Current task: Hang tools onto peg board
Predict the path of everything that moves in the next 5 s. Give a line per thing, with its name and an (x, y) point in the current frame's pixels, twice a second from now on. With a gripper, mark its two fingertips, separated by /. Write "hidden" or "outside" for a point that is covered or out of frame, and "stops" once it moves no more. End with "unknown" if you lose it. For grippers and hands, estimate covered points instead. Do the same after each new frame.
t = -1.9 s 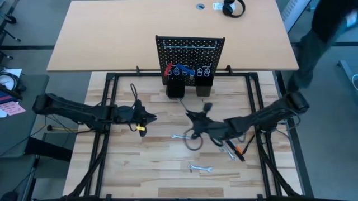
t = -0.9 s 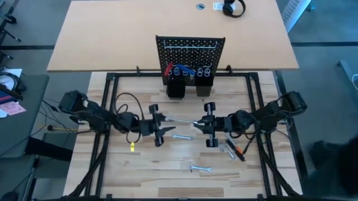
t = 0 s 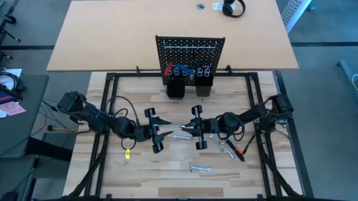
silver wrench: (169, 126) (169, 128) (163, 123) (157, 119) (157, 119) (157, 120) (157, 121) (157, 118) (158, 104) (159, 103) (159, 106)
robot's left gripper: (171, 125)/(173, 132) (171, 127)/(172, 128) (166, 123)/(167, 123) (163, 118)/(163, 118) (162, 121)/(162, 121) (162, 121)/(162, 121) (162, 123)/(162, 123) (161, 121)/(161, 123) (144, 105)/(145, 110) (150, 104)/(151, 109) (156, 110)/(156, 115)
robot's right gripper: (182, 127)/(182, 126) (182, 127)/(182, 125) (177, 125)/(177, 122) (168, 128)/(168, 118) (165, 128)/(165, 118) (161, 123)/(162, 122) (162, 127)/(162, 119) (162, 123)/(162, 122) (160, 102)/(160, 101) (158, 109)/(158, 107) (158, 111)/(158, 110)

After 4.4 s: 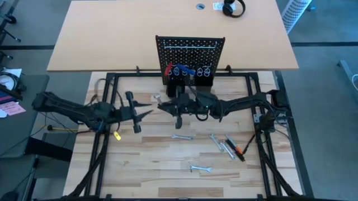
silver wrench: (159, 102) (159, 106) (158, 109) (157, 109) (157, 110) (159, 110) (162, 111) (163, 112) (164, 114) (165, 116) (166, 116)
robot's left gripper: (152, 105)/(153, 110) (155, 108)/(155, 113) (165, 110)/(164, 117) (164, 112)/(163, 114) (164, 113)/(164, 113) (166, 112)/(166, 112) (166, 114)/(166, 114) (166, 115)/(166, 115) (166, 114)/(166, 116) (165, 113)/(164, 119) (166, 117)/(165, 119)
robot's right gripper: (158, 105)/(159, 104) (158, 110)/(158, 109) (158, 114)/(158, 112) (157, 115)/(157, 113) (158, 117)/(158, 111) (159, 117)/(159, 116) (160, 123)/(159, 116) (160, 118)/(160, 114) (161, 116)/(161, 115) stops

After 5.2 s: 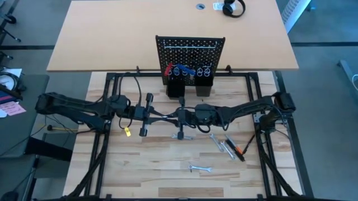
silver wrench: (166, 116) (167, 116) (170, 95) (180, 59) (175, 55) (172, 52) (174, 53) (173, 51) (173, 53) stops
robot's left gripper: (167, 118)/(167, 119) (169, 117)/(169, 117) (169, 98)/(169, 98) (180, 67)/(180, 67) (175, 64)/(175, 64) (172, 59)/(172, 59) (175, 58)/(175, 58) (173, 58)/(173, 58) stops
robot's right gripper: (162, 117)/(162, 116) (162, 119)/(162, 115) (188, 118)/(190, 110) (193, 121)/(195, 115) stops

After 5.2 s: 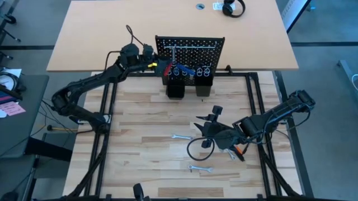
robot's left gripper: (170, 58)/(172, 61) (156, 60)/(158, 64) (145, 83)/(147, 87) (153, 103)/(154, 108) (160, 112)/(161, 117) (161, 113)/(161, 118) (161, 113)/(161, 118) (161, 118)/(161, 123) (169, 128)/(168, 133) (176, 136)/(175, 140) (175, 132)/(174, 136)
robot's right gripper: (194, 123)/(196, 117) (195, 123)/(197, 117) (201, 126)/(203, 120) (214, 145)/(217, 138) (194, 147)/(196, 138) (184, 142)/(184, 135) (187, 139)/(187, 138) (187, 129)/(188, 129) (191, 134)/(191, 132) (193, 143)/(193, 138) (191, 139)/(191, 139)

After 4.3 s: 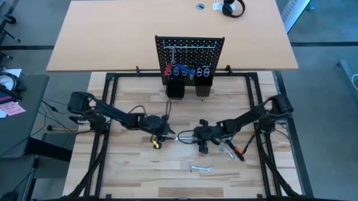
silver wrench: (185, 138) (187, 138) (190, 138) (189, 138) (188, 140) (192, 138) (193, 137) (193, 136) (193, 135) (191, 136) (189, 140)
robot's right gripper: (192, 142)/(193, 136) (192, 139)/(192, 138) (193, 139)/(193, 139) (197, 142)/(198, 136) (197, 144)/(198, 143) (195, 141)/(195, 140) (200, 144)/(201, 139) (200, 145)/(200, 140) (198, 144)/(199, 139) (199, 145)/(199, 144) (197, 147)/(197, 147)

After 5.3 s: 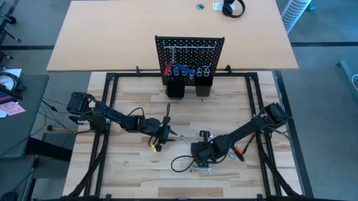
robot's left gripper: (177, 136)/(176, 140) (188, 136)/(186, 141) (187, 138)/(185, 142) (184, 143)/(183, 146) (184, 145)/(183, 145) (183, 149)/(183, 150) (187, 150)/(186, 151) (187, 149)/(187, 150) (182, 146)/(182, 147) (185, 143)/(185, 144) (185, 142)/(185, 142)
robot's right gripper: (196, 148)/(196, 148) (192, 150)/(192, 150) (193, 151)/(193, 150) (188, 150)/(190, 145) (187, 147)/(190, 139) (192, 144)/(198, 141) (183, 146)/(188, 144) (186, 145)/(190, 140) (188, 147)/(192, 143) (186, 150)/(190, 146) (184, 151)/(187, 147)

